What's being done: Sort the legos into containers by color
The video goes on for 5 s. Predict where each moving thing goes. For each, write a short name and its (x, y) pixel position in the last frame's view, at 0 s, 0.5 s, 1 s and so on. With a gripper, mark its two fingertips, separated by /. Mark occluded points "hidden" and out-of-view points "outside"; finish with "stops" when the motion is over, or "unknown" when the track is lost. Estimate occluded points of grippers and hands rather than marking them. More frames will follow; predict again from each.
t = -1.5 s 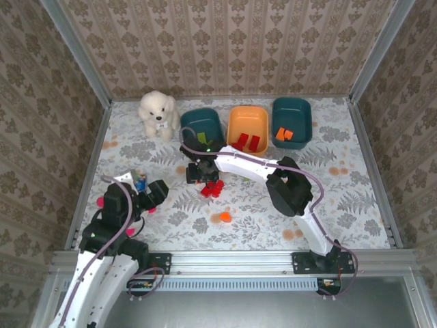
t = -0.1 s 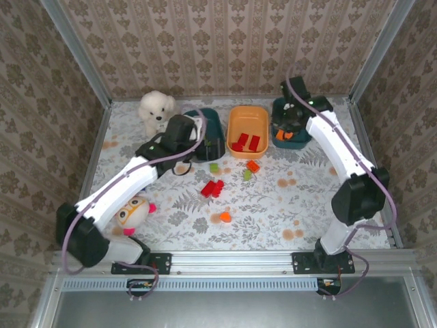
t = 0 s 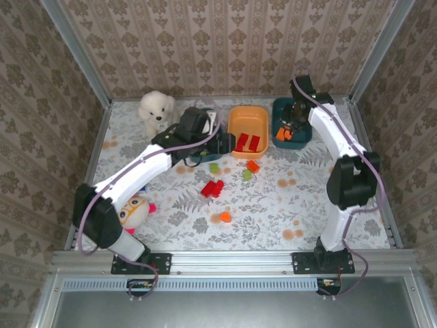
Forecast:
green lego brick: (214, 167) (214, 167) (214, 167) hidden hidden hidden hidden hidden hidden (216, 136) (216, 136)
robot's left gripper: (212, 142)/(232, 143) (227, 137)/(246, 138) (212, 158)/(231, 160) (201, 169)/(221, 169) (203, 171)/(220, 170) (210, 169)/(219, 168) (213, 170)/(220, 170) (204, 146)/(211, 144) (207, 130)/(214, 128) (208, 135)/(220, 131) (188, 135)/(202, 129)
robot's right gripper: (285, 123)/(289, 125) (297, 131)/(301, 132) (289, 129)/(301, 133) (262, 137)/(277, 140) (264, 156)/(278, 160) (264, 158)/(278, 162) (264, 157)/(277, 161) (261, 156)/(273, 159) (257, 152)/(270, 155) (253, 154)/(266, 157) (228, 172)/(242, 173)

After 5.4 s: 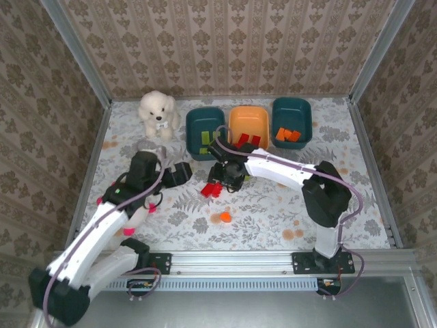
narrow red lego brick: (218, 189) (218, 189) (220, 187) (222, 184) (243, 147) (256, 127) stops
robot's left gripper: (168, 174)/(188, 168) (159, 182)/(179, 179) (160, 185)/(179, 181) (164, 181)/(184, 177) (180, 169)/(199, 165) (205, 142)/(224, 139) (216, 146)/(233, 145) (229, 161)/(244, 164) (239, 172)/(253, 177) (243, 173)/(247, 175) (217, 134)/(222, 135)
robot's right gripper: (214, 182)/(229, 187) (215, 182)/(226, 189) (218, 183)/(224, 188) (222, 180)/(227, 183) (243, 144)/(248, 146) (254, 116)/(259, 117) (253, 120)/(263, 123) (264, 119)/(276, 123) (278, 175)/(292, 180) (278, 175)/(292, 180) (250, 161)/(264, 163)

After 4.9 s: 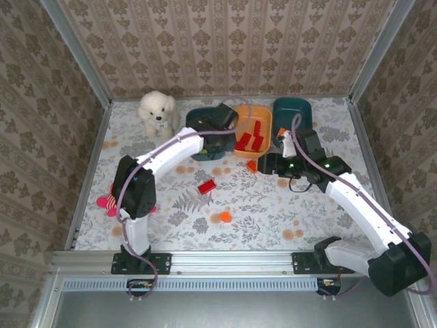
orange lego brick: (253, 166) (253, 166) (253, 166) (253, 166) (253, 169) (254, 172) (261, 165) (279, 142) (294, 122) stops
robot's left gripper: (225, 143)/(230, 144) (207, 122)/(211, 122) (206, 125)/(217, 124) (198, 120)/(211, 117) (193, 126)/(206, 123) (191, 134)/(206, 130) (199, 149)/(214, 145) (214, 134)/(229, 128) (213, 137)/(229, 132) (195, 158)/(213, 153) (191, 191)/(214, 185)
robot's right gripper: (258, 165)/(272, 167) (235, 152)/(250, 154) (243, 164)/(260, 166) (245, 168)/(261, 163) (245, 168)/(259, 163) (247, 168)/(254, 166) (258, 147)/(265, 146) (289, 119)/(295, 120) (287, 116)/(299, 119) (271, 102)/(285, 105) (235, 172)/(254, 168)

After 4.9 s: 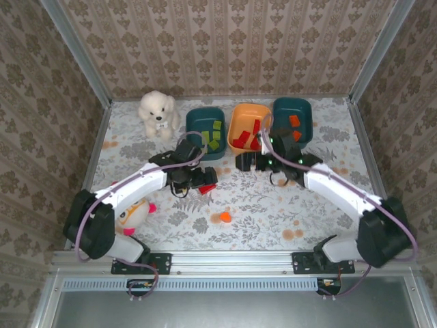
wide red lego brick: (207, 187) (208, 187) (208, 187) hidden hidden hidden hidden hidden (244, 125) stops
robot's left gripper: (189, 187)/(212, 181) (194, 192)/(217, 184) (199, 189)/(216, 183) (200, 186)/(215, 182) (225, 128)/(240, 125) (241, 117)/(254, 117) (240, 117)/(255, 115) (237, 111)/(253, 106) (203, 132)/(222, 127) (166, 186)/(187, 182) (155, 199)/(176, 196)
robot's right gripper: (237, 160)/(256, 158) (234, 174)/(251, 168) (234, 175)/(251, 168) (235, 176)/(253, 170) (261, 147)/(282, 149) (265, 133)/(285, 141) (273, 132)/(292, 141) (271, 137)/(291, 143) (239, 182)/(260, 173) (225, 218)/(243, 206) (216, 220)/(234, 213)

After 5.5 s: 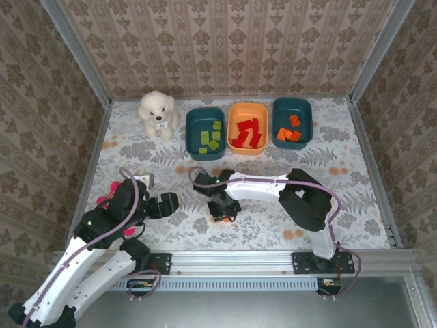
rounded orange lego piece: (225, 217) (249, 178) (273, 139) (282, 124) stops
robot's left gripper: (154, 202)/(175, 199) (172, 183)/(193, 180) (209, 142)/(229, 138) (226, 115)/(245, 111) (236, 111)/(255, 108) (205, 133)/(228, 131) (139, 165)/(165, 157) (129, 167)/(154, 167) (133, 153)/(156, 154) (131, 158)/(154, 157) (128, 159)/(152, 157)
robot's right gripper: (221, 218)/(228, 216) (246, 162)/(254, 163) (279, 122)/(285, 125) (280, 120)/(285, 123) (277, 120)/(287, 127) (280, 98)/(302, 110) (290, 153)/(316, 160) (294, 153)/(320, 155) stops

